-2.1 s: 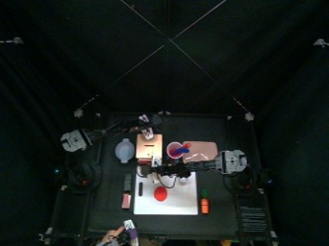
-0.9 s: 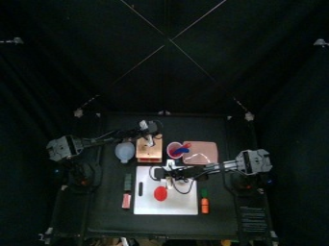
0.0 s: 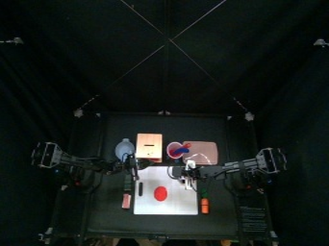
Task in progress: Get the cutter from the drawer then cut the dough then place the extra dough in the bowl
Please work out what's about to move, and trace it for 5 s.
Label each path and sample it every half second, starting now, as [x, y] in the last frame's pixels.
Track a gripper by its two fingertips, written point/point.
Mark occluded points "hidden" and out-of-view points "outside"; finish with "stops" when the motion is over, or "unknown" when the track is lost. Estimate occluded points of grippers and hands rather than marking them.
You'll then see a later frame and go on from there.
metal ring cutter: [183, 179] [183, 179] hidden hidden hidden hidden hidden hidden [161, 192] stops
robot's left gripper: [151, 161]/[152, 166] [149, 165]/[150, 170] [148, 164]/[148, 170] [146, 166]/[147, 171] [145, 166]/[146, 171] [145, 166]/[146, 171] [145, 165]/[146, 170] [145, 166]/[146, 171] [147, 170]/[147, 175] [155, 178]/[155, 189] [156, 182]/[157, 194]
robot's right gripper: [181, 183]/[181, 173] [182, 182]/[182, 174] [180, 181]/[180, 178] [167, 191]/[167, 188] [161, 193]/[161, 190] [161, 195]/[161, 192] [160, 195]/[159, 192] [160, 198]/[160, 187] [166, 196]/[165, 185] [175, 194]/[172, 184] [168, 195]/[166, 184]

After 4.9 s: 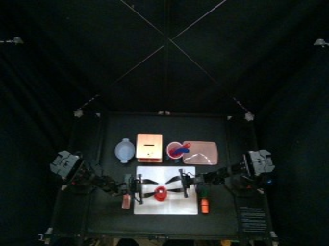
robot's left gripper: [156, 182]/[156, 194] [157, 185]/[158, 197] [155, 185]/[156, 197] [157, 186]/[157, 198] [157, 186]/[158, 197] [158, 184]/[158, 196] [157, 188]/[158, 194] [156, 189]/[157, 194] stops
robot's right gripper: [169, 193]/[167, 183] [167, 199]/[165, 188] [166, 199]/[164, 188] [166, 199]/[164, 189] [165, 198]/[164, 188] [165, 198]/[164, 192] stops

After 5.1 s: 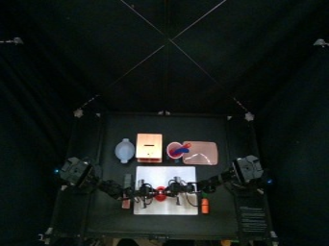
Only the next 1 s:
robot's left gripper: [157, 190]/[157, 196] [159, 187]/[159, 198] [160, 184]/[160, 195]

